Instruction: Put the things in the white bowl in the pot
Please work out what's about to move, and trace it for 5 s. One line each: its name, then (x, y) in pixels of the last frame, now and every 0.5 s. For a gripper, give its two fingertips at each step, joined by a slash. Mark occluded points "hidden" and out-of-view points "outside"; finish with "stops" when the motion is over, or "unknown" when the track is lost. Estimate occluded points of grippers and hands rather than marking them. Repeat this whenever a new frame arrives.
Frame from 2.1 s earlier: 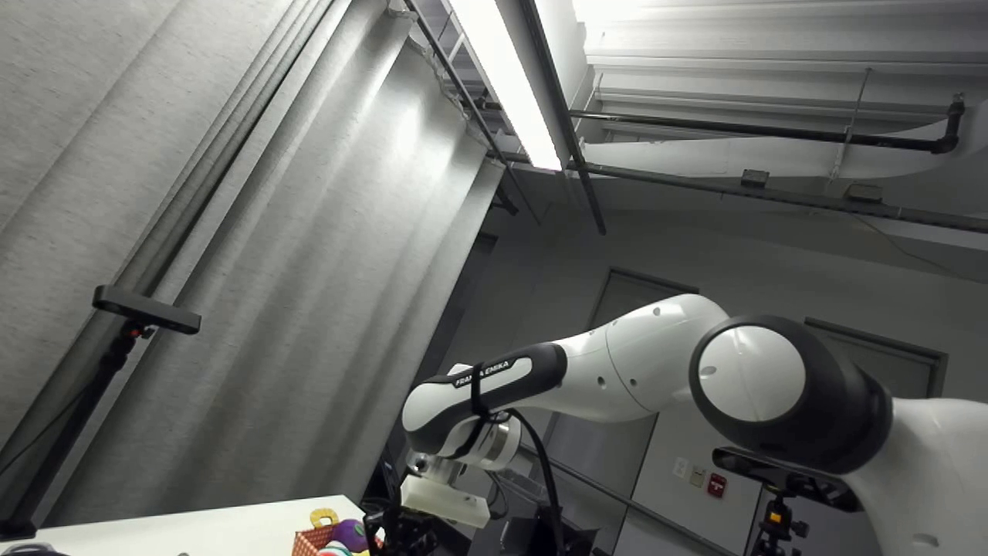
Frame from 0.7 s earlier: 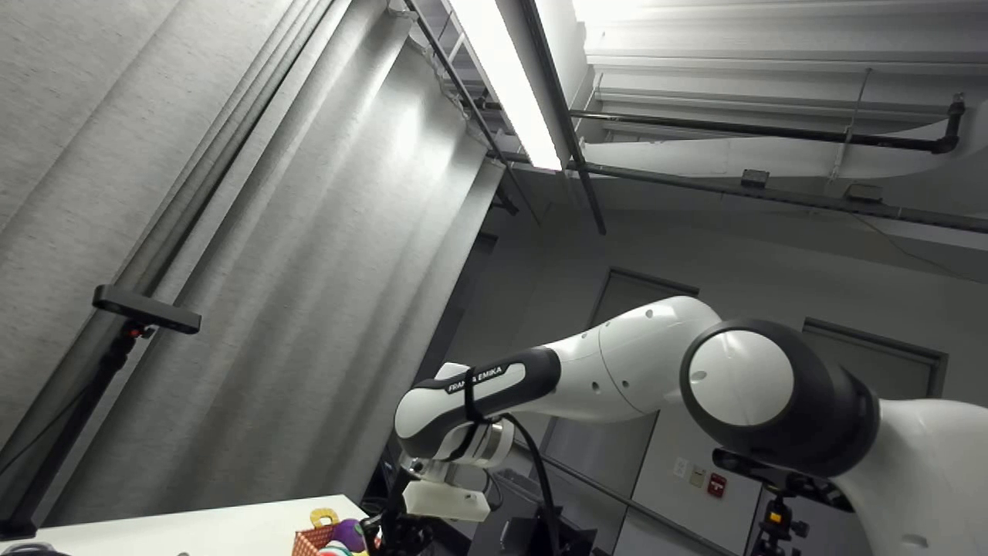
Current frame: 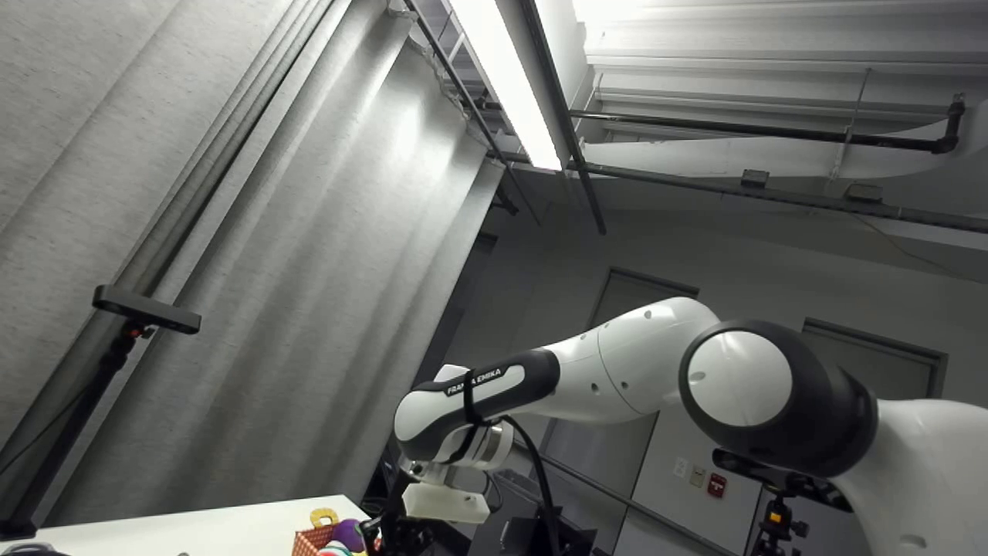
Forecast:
orange toy: hidden (333, 553) (311, 552) hidden hidden hidden hidden hidden hidden hidden hidden
gripper: outside outside outside outside outside outside (340, 554)/outside (334, 553)/(332, 554) (343, 554)/outside (342, 541)/(340, 543) (331, 542)/(329, 545)

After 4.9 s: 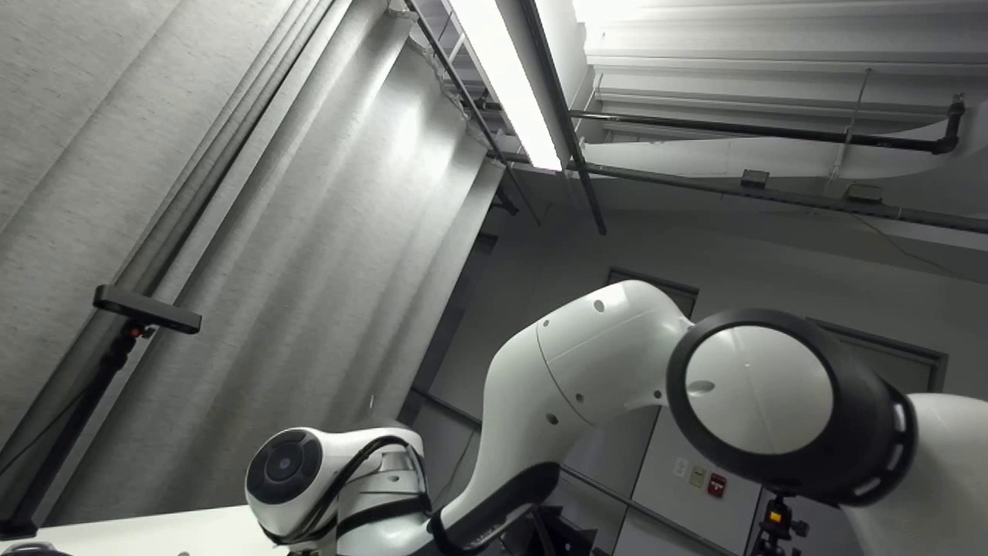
gripper: (334, 540)/(332, 542) (341, 539)/(339, 541) (357, 533)/(355, 535) (336, 521)/(335, 523) (342, 512)/(340, 514) (349, 499)/(347, 501) (357, 495)/(355, 497) (377, 514)/(375, 515) (401, 505)/(399, 506) outside outside

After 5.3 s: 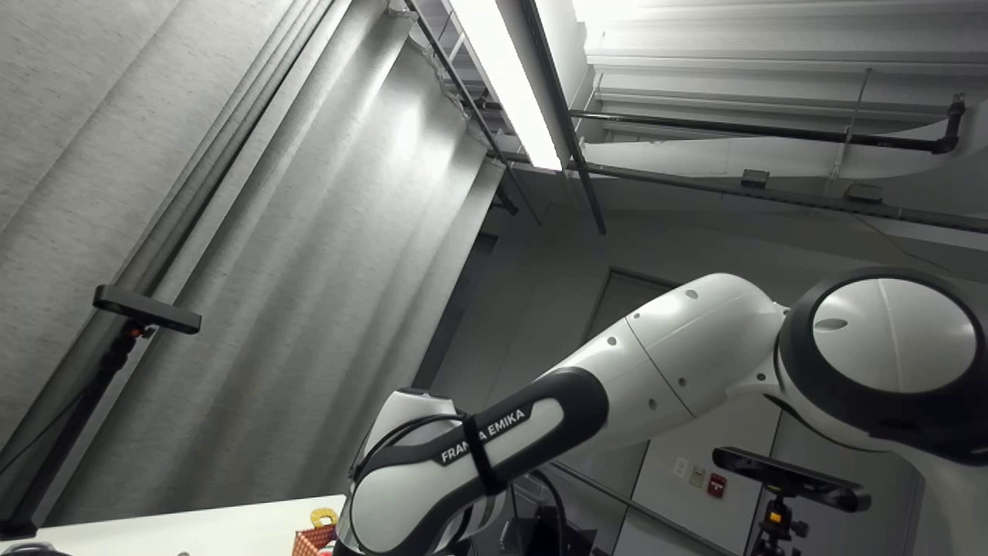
gripper: outside outside outside outside outside outside outside outside (360, 532)/(307, 542) (344, 528)/(286, 542) (339, 540)/outside

